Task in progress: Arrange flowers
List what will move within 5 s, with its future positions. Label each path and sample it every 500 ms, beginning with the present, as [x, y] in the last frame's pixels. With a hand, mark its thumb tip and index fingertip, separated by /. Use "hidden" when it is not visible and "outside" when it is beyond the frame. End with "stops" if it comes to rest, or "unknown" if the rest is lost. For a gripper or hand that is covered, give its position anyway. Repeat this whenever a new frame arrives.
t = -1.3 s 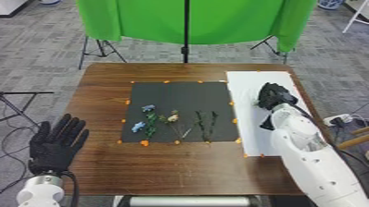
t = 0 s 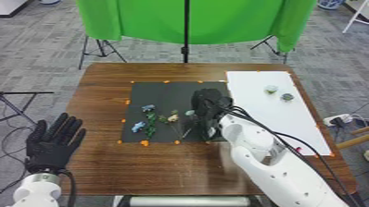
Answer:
dark gray-blue flower: [287, 97] [287, 97] [287, 97] [287, 97] hidden hidden [206, 113] [207, 115] [208, 118] stops
right hand: [197, 115]/[193, 109] [229, 110]/[228, 100] [261, 105]/[262, 92] [285, 102]/[287, 87] [277, 103]/[277, 95] [262, 106]/[259, 102] [218, 115]/[212, 109] [225, 110]/[220, 101] [245, 101]/[242, 90] [266, 93]/[265, 79] [266, 95]/[263, 90]

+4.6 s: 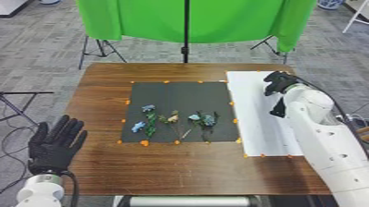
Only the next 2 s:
pale blue-white flower: [271, 90] hidden [250, 99] [239, 112] [228, 125]
left hand: [43, 124]/[66, 116] [46, 123]/[68, 116] [42, 124]/[65, 117] [37, 122]/[62, 113] [33, 119]/[59, 110]
right hand: [266, 94]/[265, 80] [262, 95]/[260, 90] [248, 95]/[246, 88] [244, 91]/[244, 83] [240, 88]/[241, 78]

